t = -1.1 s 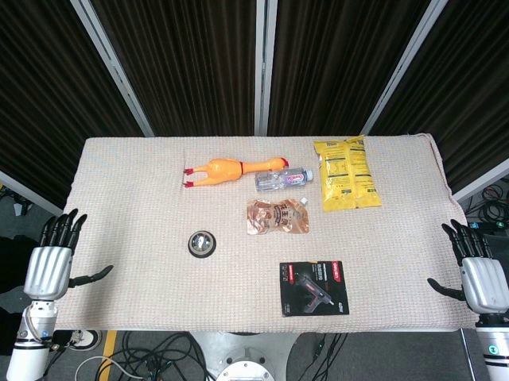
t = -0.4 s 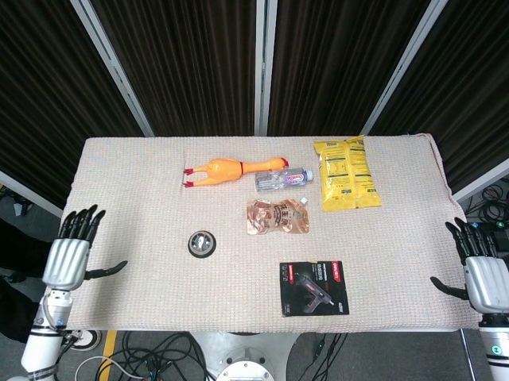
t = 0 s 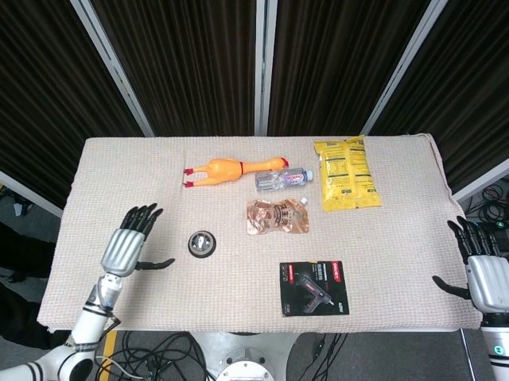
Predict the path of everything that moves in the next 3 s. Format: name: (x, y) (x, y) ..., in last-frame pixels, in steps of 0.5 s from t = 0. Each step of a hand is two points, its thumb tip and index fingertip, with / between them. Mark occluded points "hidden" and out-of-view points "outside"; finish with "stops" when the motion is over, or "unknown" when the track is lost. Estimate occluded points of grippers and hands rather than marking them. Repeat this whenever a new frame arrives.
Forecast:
left robot hand: (174, 260)/(162, 210) (220, 261)/(215, 214) (228, 263)/(224, 219) (229, 269)/(225, 226) (228, 271)/(224, 228) (227, 272)/(224, 229) (210, 253)/(203, 207)

